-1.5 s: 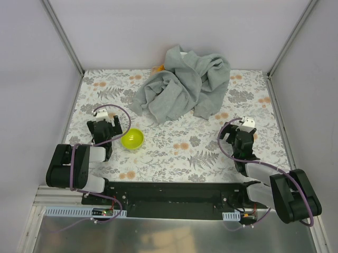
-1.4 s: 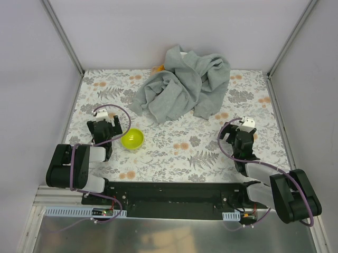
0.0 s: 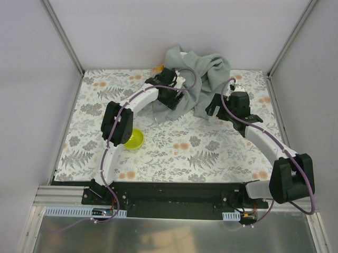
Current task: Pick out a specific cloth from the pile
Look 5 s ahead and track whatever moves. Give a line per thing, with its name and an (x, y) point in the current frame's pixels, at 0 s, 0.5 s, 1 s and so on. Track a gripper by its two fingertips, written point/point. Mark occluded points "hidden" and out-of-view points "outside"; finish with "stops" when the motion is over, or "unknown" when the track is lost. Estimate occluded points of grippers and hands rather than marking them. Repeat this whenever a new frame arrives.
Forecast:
grey sweatshirt: (185, 85) (188, 81) (170, 62) (176, 75) (177, 78) stops
orange cloth: (178, 89) (178, 89) (178, 89) (178, 89) (178, 89) (179, 92) (187, 90) (203, 78) (215, 121) (202, 152) (195, 163)
left gripper: (164, 103)/(174, 109) (161, 76)/(164, 78) (119, 50)/(123, 51) (124, 75)/(133, 78) (118, 83)/(134, 86) (117, 87)/(135, 92) (117, 90)/(135, 95) (116, 92)/(134, 98) (115, 97)/(133, 103) (111, 103)/(130, 110) (111, 107)/(130, 113)
right gripper: (208, 113)/(224, 120) (209, 116)/(226, 123) (197, 113)/(213, 118) (191, 95)/(203, 101) (189, 87)/(196, 91) (191, 80)/(195, 83) (195, 54)/(197, 56) (220, 24)/(222, 27) (225, 64)/(227, 66) (221, 116)/(222, 118) (192, 169)/(194, 171)

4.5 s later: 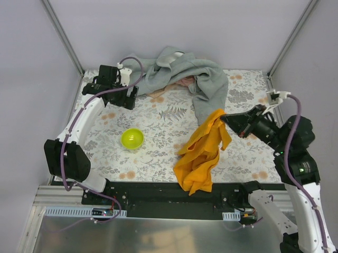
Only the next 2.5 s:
orange cloth: (202, 153) (195, 163) (197, 162) stops
left gripper: (111, 103)/(130, 110) (111, 107)/(130, 113) (107, 112)/(128, 117) (92, 120)/(113, 121) (84, 122)/(108, 119) (79, 121)/(105, 111)
right gripper: (221, 116)/(222, 119) (191, 170)/(194, 171) (191, 162)/(207, 164) (217, 137)/(233, 144) (228, 132)/(245, 140) (231, 132)/(249, 141)

